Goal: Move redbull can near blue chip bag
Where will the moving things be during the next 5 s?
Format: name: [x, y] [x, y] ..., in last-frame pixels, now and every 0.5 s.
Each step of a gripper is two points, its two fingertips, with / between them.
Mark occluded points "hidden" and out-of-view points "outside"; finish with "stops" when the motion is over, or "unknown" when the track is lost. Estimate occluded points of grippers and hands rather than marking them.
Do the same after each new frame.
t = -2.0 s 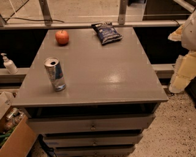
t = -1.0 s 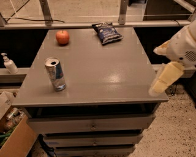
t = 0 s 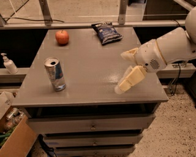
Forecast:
redbull can: [55, 74] [55, 74] [55, 74] [55, 74] [55, 74] [55, 74] [55, 74] [57, 73] [65, 70] [88, 60] [95, 53]
robot gripper with yellow fingers: [122, 55]/[117, 91] [122, 55]/[117, 91] [114, 56]/[109, 92] [100, 57]/[95, 93] [84, 59]/[80, 95] [69, 61]/[65, 95] [58, 62]/[52, 93] [58, 68]/[53, 84] [65, 66]/[61, 79] [86, 58]/[82, 68] [94, 51]/[90, 61]

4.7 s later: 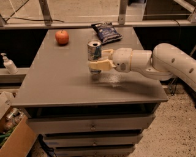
redbull can: [95, 56] [95, 51] [99, 38] [104, 24] [111, 19] [113, 22] [114, 25] [116, 29] [118, 31] [119, 32] [120, 33]
robot gripper with yellow fingers: [94, 55]/[89, 64] [94, 50]/[90, 59] [97, 36]/[93, 45] [103, 22]/[98, 31] [110, 17]/[106, 26] [112, 20]/[107, 28] [113, 23]/[108, 30] [115, 27]/[111, 34] [118, 30]/[112, 37] [119, 31]/[113, 38] [120, 32]/[113, 39]

